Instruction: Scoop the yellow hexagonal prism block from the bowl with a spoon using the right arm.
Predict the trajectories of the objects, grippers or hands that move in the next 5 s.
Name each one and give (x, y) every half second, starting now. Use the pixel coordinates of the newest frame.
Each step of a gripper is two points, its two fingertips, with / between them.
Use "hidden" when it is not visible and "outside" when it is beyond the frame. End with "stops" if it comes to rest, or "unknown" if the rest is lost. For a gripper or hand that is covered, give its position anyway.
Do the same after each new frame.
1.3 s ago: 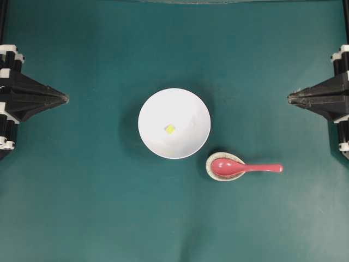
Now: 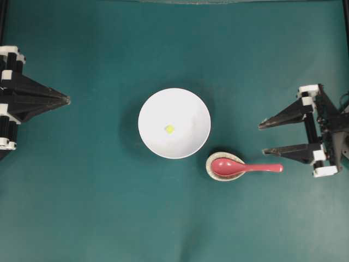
red spoon: (243, 168) (243, 168) (243, 168) (243, 168) (243, 168) (243, 168) (243, 167) (238, 152) (233, 137) (225, 128) (213, 127)
right gripper: (258, 127)/(262, 152) (254, 141)/(256, 163) (255, 148)/(258, 170) (251, 156)/(253, 177) (251, 160)/(252, 181) (249, 161)/(250, 176) (248, 162)/(248, 172) (243, 147)/(243, 157) (239, 131)/(238, 142) (230, 121)/(230, 132) (217, 120)/(216, 130)

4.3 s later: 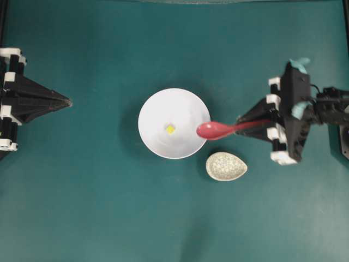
red spoon: (230, 128) (218, 127) (206, 126) (194, 125) (181, 123) (175, 118) (176, 114) (182, 111) (186, 111) (197, 103) (202, 102)
yellow hexagonal block: (170, 129) (170, 129) (170, 129) (166, 126) (158, 119) (152, 114) (152, 112) (158, 111) (159, 110) (172, 102) (176, 102)
right gripper: (236, 122)/(236, 133) (222, 121)/(222, 131) (208, 120)/(208, 129) (196, 119)/(196, 127) (186, 118)/(186, 127) (180, 113)/(179, 122) (180, 109)/(180, 118) (186, 106)/(185, 115) (191, 105)/(190, 116) (204, 98)/(204, 110) (208, 97)/(208, 109)

